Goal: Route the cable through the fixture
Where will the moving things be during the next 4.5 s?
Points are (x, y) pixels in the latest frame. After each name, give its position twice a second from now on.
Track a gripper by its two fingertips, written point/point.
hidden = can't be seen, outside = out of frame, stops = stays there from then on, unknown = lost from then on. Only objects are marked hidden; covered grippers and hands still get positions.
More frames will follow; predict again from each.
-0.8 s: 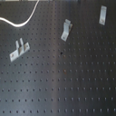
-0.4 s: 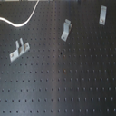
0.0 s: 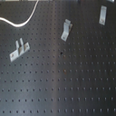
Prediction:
white cable: hidden hidden (99, 3) (98, 6) (99, 4) (99, 5) (99, 6) (97, 8) (97, 9) (96, 11)
robot gripper: outside outside (101, 6)/(101, 4) (98, 9)/(98, 7) (101, 9)/(101, 7) (101, 9)/(102, 7) (100, 10)/(101, 8) (95, 12)/(96, 10) (96, 13)/(97, 11) (93, 14)/(94, 12)

